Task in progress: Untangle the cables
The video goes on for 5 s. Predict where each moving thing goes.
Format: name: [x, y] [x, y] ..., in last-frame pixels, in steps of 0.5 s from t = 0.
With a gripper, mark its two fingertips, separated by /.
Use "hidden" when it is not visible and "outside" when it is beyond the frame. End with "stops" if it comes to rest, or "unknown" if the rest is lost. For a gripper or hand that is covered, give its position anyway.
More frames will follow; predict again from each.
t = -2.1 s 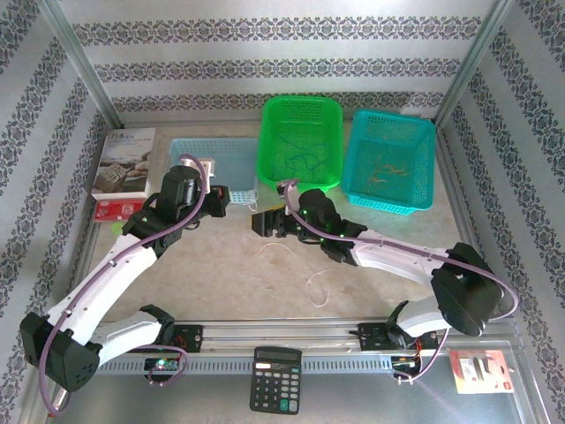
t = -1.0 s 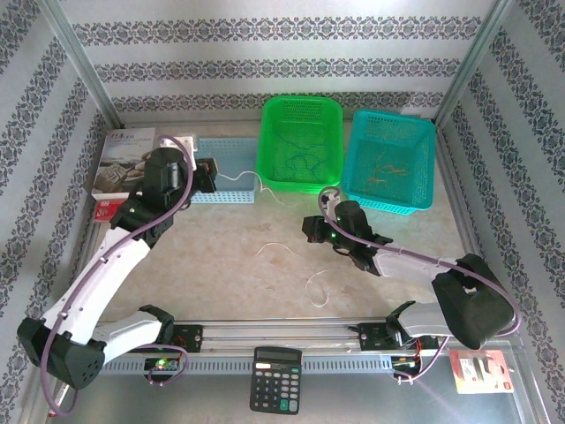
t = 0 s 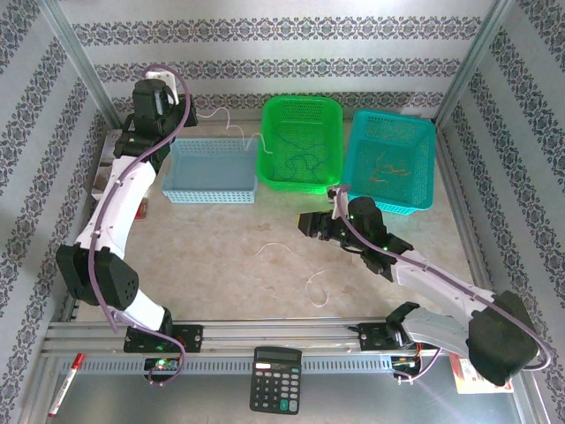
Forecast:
thin white cable: [237, 129] [236, 146] [235, 163] [234, 173] stops
long thin white cable: [309, 271] [309, 271] [309, 271] [309, 271] [309, 271] [307, 267] [303, 259] [297, 250] [295, 249] [295, 246] [270, 200]
robot's left gripper: [185, 99]/[185, 99] [194, 115]/[194, 115] [179, 131]/[209, 129] [187, 148]/[215, 142] [184, 162]/[210, 152] [180, 171]/[204, 155] [195, 191]/[216, 175] [223, 204]/[242, 190] [235, 206]/[247, 193] [244, 185]/[244, 185] [248, 132]/[248, 132]
robot's right gripper: [298, 217]/[310, 215] [304, 219]/[317, 218] [297, 234]/[311, 230] [277, 246]/[291, 236] [274, 251]/[286, 237] [272, 244]/[273, 243] [266, 228]/[266, 228] [262, 213]/[262, 213] [260, 210]/[260, 210] [263, 215]/[264, 215] [261, 228]/[272, 221]

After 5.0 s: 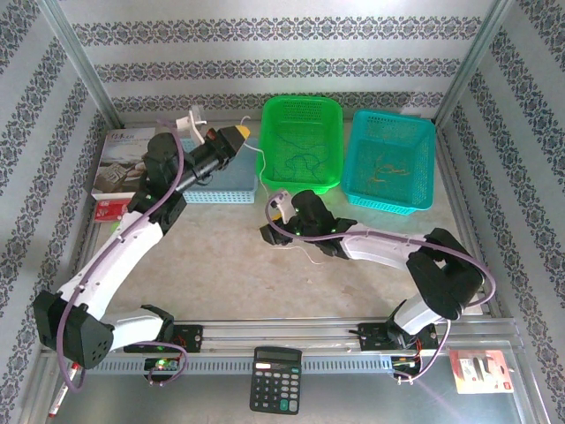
long thin white cable: [270, 200] [248, 153] [239, 192] [239, 192] [239, 192] [239, 192] [238, 193] [237, 194] [237, 194] [238, 192] [245, 182]
looped white cable: hidden hidden [297, 255] [297, 255] [297, 255] [296, 255] [295, 256] [295, 256] hidden hidden [368, 231]
robot's left gripper: [248, 131]/[248, 131] [208, 86]/[208, 86] [211, 123]/[211, 123] [208, 122]/[208, 122] [208, 122]/[208, 122] [208, 121]/[208, 121] [203, 122]/[203, 122] [203, 126]/[203, 126] [203, 126]/[203, 126] [195, 127]/[195, 127] [145, 123]/[145, 123]
robot's right gripper: [261, 229]/[272, 221] [273, 237]/[287, 229] [289, 220]/[303, 215] [289, 242]/[303, 239] [283, 246]/[292, 243] [283, 250]/[287, 249] [298, 225]/[299, 225] [283, 250]/[291, 248] [278, 254]/[286, 250] [293, 245]/[293, 245] [379, 224]/[379, 224]

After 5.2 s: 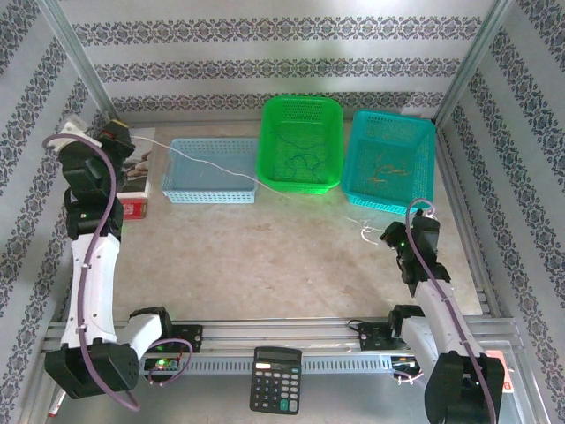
long thin white cable: [248, 178] [238, 191] [154, 212] [167, 203] [184, 201] [181, 201] [179, 202] [189, 208] [233, 232] [243, 246] [251, 252]
looped white cable: [368, 231] [369, 223] [252, 238] [177, 250] [177, 246] [177, 246] [180, 246] [199, 243] [245, 232] [260, 232] [267, 227]
robot's left gripper: [118, 123]/[118, 123] [84, 144]/[84, 144] [88, 138]/[88, 138] [145, 141]/[145, 141] [174, 145]/[174, 145] [159, 146]/[159, 146] [158, 145]/[158, 145] [156, 146]/[159, 144] [165, 170]/[185, 160] [224, 215]/[242, 215] [249, 220]/[263, 225]
robot's right gripper: [391, 226]/[392, 226] [414, 229]/[414, 229] [405, 227]/[406, 228] [331, 228]/[335, 229] [237, 236]/[250, 231] [201, 242]/[217, 240] [192, 241]/[206, 244] [220, 236]/[220, 236] [256, 226]/[256, 226] [268, 222]/[268, 222] [275, 217]/[275, 217]

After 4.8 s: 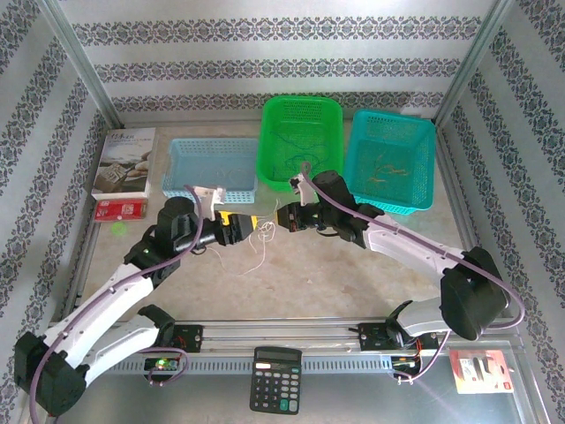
long thin white cable: [251, 252] [251, 253] [252, 253] [256, 252] [259, 250] [265, 246] [268, 248] stops
looped white cable: [267, 227] [267, 226] [271, 224] [276, 222] [281, 219] [290, 214] [294, 215] [289, 219] stops
robot's left gripper: [241, 216]/[256, 220] [254, 223]/[268, 228] [267, 223]/[270, 224] [273, 222]/[273, 222] [281, 214]/[281, 214] [281, 214]/[281, 214] [266, 206]/[272, 206] [275, 201]/[283, 205] [275, 222]/[283, 225] [277, 217]/[284, 220] [275, 211]/[285, 215]
robot's right gripper: [275, 217]/[275, 217] [276, 217]/[276, 217] [275, 217]/[275, 217] [281, 213]/[289, 212] [290, 223]/[300, 220] [290, 215]/[291, 215] [312, 207]/[313, 207] [300, 216]/[300, 216] stops

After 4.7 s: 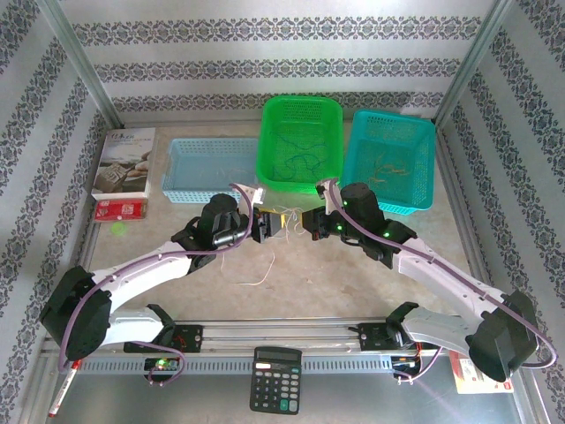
long thin white cable: [267, 251] [267, 251] [268, 246] [270, 245] [273, 248] [272, 248] [272, 249] [272, 248] [274, 244] [275, 244] [280, 239]
looped white cable: [290, 219] [290, 219] [291, 217] [300, 219] [309, 224] [301, 223] [298, 223] [294, 223] [301, 214] [301, 206] [298, 203]
robot's left gripper: [278, 215]/[284, 217] [277, 212]/[285, 216] [284, 217]/[284, 217] [252, 204]/[252, 204] [232, 184]/[235, 184] [270, 221]/[279, 223] [279, 228]/[287, 230] [289, 232]/[289, 232] [292, 214]/[292, 214] [290, 206]/[290, 206] [288, 201]/[288, 201]
robot's right gripper: [300, 217]/[300, 217] [299, 217]/[300, 217] [304, 213]/[304, 213] [316, 214]/[316, 214] [325, 223]/[325, 223] [310, 216]/[310, 216] [307, 217]/[307, 217] [306, 217]/[309, 216] [333, 201]/[345, 202] [325, 219]/[336, 220] [321, 217]/[332, 211]

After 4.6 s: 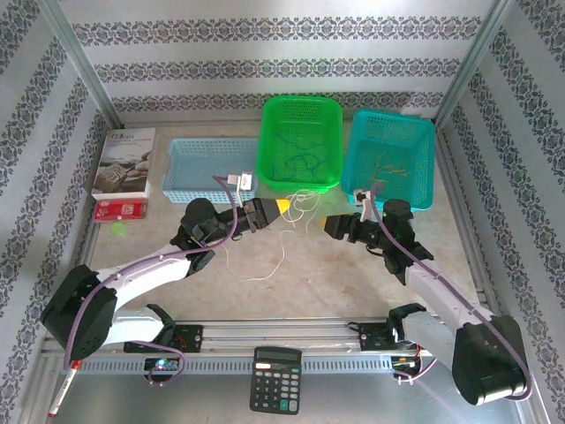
long thin white cable: [275, 244] [282, 238] [288, 232] [291, 229] [290, 230] [289, 232] [274, 206] [241, 141] [223, 104] [220, 139] [216, 169]
looped white cable: [300, 204] [298, 202] [295, 201] [287, 196] [269, 188] [251, 180] [225, 174] [188, 172] [164, 172] [166, 174] [181, 174]
robot's left gripper: [289, 203]/[289, 203] [288, 201]/[288, 201] [288, 199]/[288, 199] [272, 195]/[272, 195] [234, 183]/[234, 183] [229, 169]/[229, 169] [215, 173]/[215, 173] [164, 170]/[164, 170] [156, 176]/[156, 176] [156, 179]/[156, 179] [170, 177]/[170, 177]
robot's right gripper: [322, 219]/[332, 218] [318, 218]/[329, 212] [306, 206]/[314, 203] [374, 195]/[374, 195] [372, 200]/[372, 201] [316, 213]/[316, 213] [292, 190]/[292, 190] [250, 80]/[250, 80] [232, 14]/[232, 14] [204, 120]/[205, 120] [207, 157]/[220, 157]

